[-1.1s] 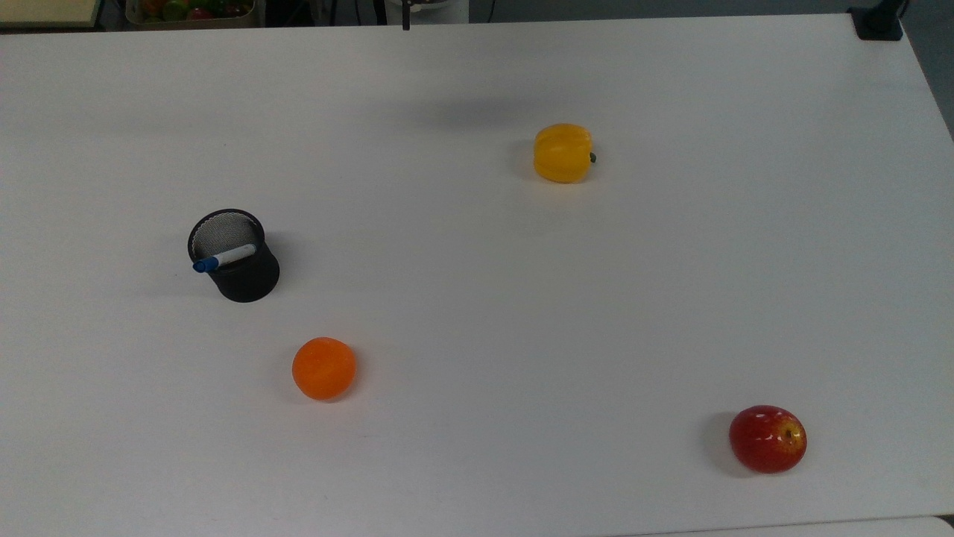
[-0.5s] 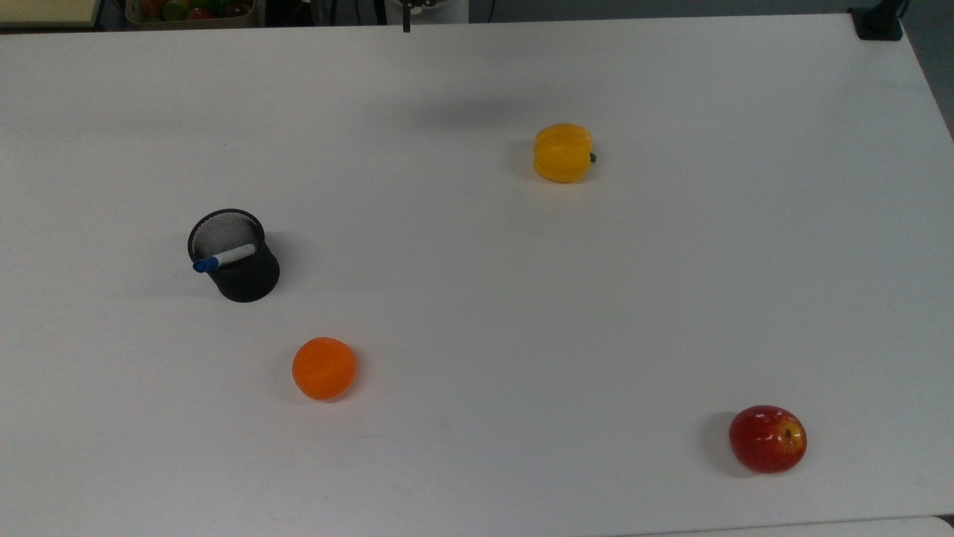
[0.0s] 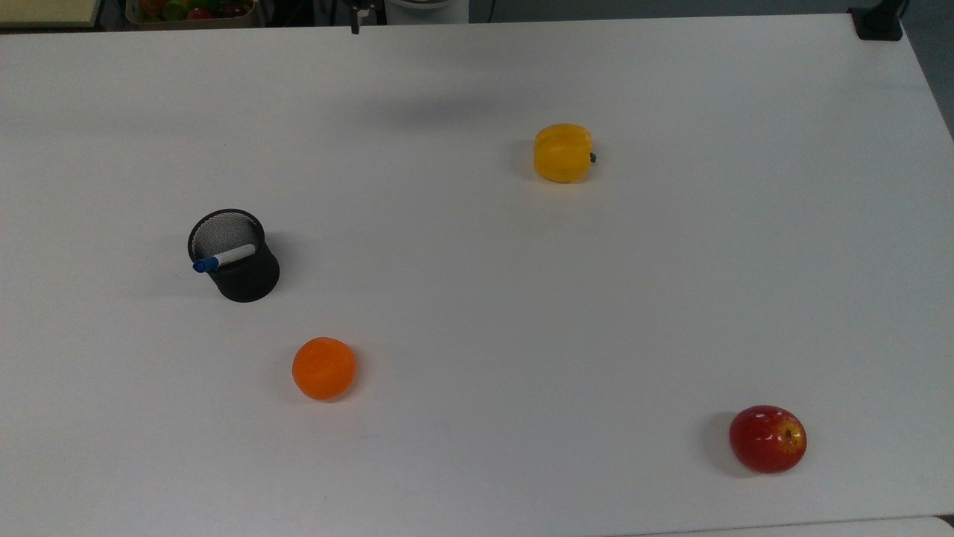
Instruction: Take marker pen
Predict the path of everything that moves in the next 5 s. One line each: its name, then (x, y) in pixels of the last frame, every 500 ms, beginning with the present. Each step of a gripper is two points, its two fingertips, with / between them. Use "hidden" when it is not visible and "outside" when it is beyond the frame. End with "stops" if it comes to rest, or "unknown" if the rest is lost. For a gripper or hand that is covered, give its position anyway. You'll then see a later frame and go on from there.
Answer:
white marker pen with blue cap: (225, 258) (225, 258) (225, 258) (225, 258) (225, 258) (225, 258) (221, 258) (207, 253) (184, 212) (282, 163) (394, 116)
gripper: (273, 18)/(352, 30) (191, 78)/(267, 95) (167, 176)/(243, 194) (169, 246)/(237, 265) (187, 265)/(221, 274) (192, 267)/(214, 273) (195, 268)/(209, 273) (178, 260)/(193, 264) (143, 207)/(160, 212) (262, 172)/(279, 176) (409, 136)/(424, 137)

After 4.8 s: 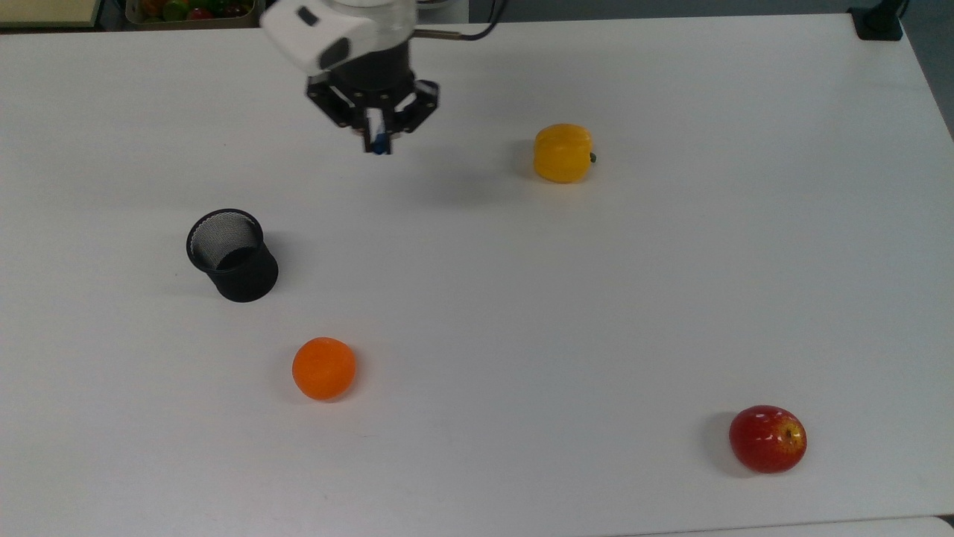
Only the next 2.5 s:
white marker pen with blue cap: (376, 121) (430, 112) (441, 151) (447, 181) (459, 192) (462, 192)
gripper: (373, 147)/(389, 148) (423, 137)/(438, 137) (437, 190)/(451, 189) (435, 199)/(455, 198) (412, 195)/(478, 194) (387, 119)/(463, 121)

